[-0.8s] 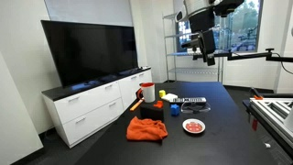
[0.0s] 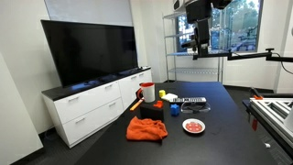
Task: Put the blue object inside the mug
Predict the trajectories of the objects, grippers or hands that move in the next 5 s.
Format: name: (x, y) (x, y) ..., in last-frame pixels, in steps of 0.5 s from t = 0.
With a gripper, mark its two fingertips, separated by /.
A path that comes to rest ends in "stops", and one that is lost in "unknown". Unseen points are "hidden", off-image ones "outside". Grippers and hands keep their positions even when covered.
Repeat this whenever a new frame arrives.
gripper: (201, 55)/(204, 57) (193, 61)/(192, 64) (180, 63)/(173, 66) (180, 68)/(172, 71) (181, 75)/(173, 80) (182, 75)/(174, 80) (183, 85)/(175, 90) (182, 92)/(175, 98) (180, 95)/(172, 102) (180, 97)/(172, 104) (179, 103)/(171, 110)

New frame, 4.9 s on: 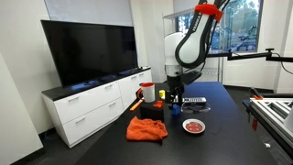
blue toy block: (174, 110) (175, 110) (173, 105) (170, 95) (167, 76) (159, 73) (150, 77) hidden hidden hidden hidden
gripper: (179, 102)/(171, 109) (178, 107)/(172, 113) (176, 109)/(173, 113) (171, 95)/(167, 98) (169, 76)/(165, 78) (162, 75)/(157, 77) (152, 78)/(147, 79) (149, 81)/(143, 82) (151, 78)/(139, 81) (151, 79)/(140, 83) (167, 79)/(158, 85)

